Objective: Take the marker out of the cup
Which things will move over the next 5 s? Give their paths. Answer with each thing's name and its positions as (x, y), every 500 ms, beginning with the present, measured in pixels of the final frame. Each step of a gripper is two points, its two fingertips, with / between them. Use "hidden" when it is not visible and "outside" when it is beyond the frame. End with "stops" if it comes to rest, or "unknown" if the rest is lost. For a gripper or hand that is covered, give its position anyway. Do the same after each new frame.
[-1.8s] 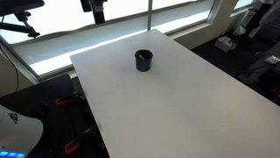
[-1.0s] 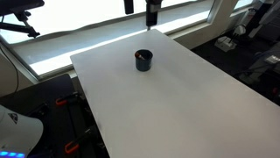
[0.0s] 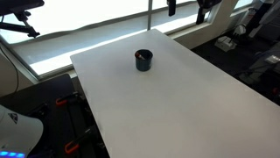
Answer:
gripper: (199, 22)/(173, 15) (182, 15)/(161, 8) (178, 22)/(159, 13) (169, 41)/(155, 31) (159, 35)/(146, 27) (159, 37)/(147, 29) (155, 41)/(143, 34) (146, 46)/(135, 39) (142, 45)/(132, 39) (139, 45)/(129, 39) (137, 52)/(128, 46)

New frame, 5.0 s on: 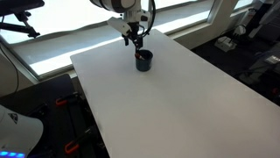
gripper: (137, 52)/(128, 46) (137, 56)/(128, 48) (141, 54)/(132, 47) (148, 56)/(137, 51) (154, 54)/(142, 50) (153, 51)/(141, 46) (151, 50)/(139, 44) (145, 52)/(134, 45) (146, 53)/(134, 47) (145, 56)/(135, 50) (143, 54)/(139, 51)

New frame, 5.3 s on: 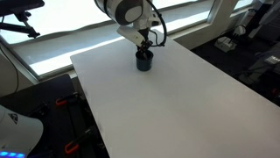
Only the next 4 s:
marker with orange cap: (145, 56) (143, 52) (141, 49) (138, 46) (135, 47) (134, 67) (134, 79) (132, 86) (127, 93)
dark teal cup: (144, 60) (144, 56) (143, 55) (143, 55) (143, 54) (143, 54) (143, 54) hidden hidden
gripper: (144, 52)/(140, 50) (143, 50)/(142, 49) (143, 50)/(141, 49) (139, 44)/(137, 43) (135, 42)/(133, 41) (133, 66)/(131, 64) (132, 79)/(131, 77) (141, 83)/(135, 76) (142, 84)/(136, 76)

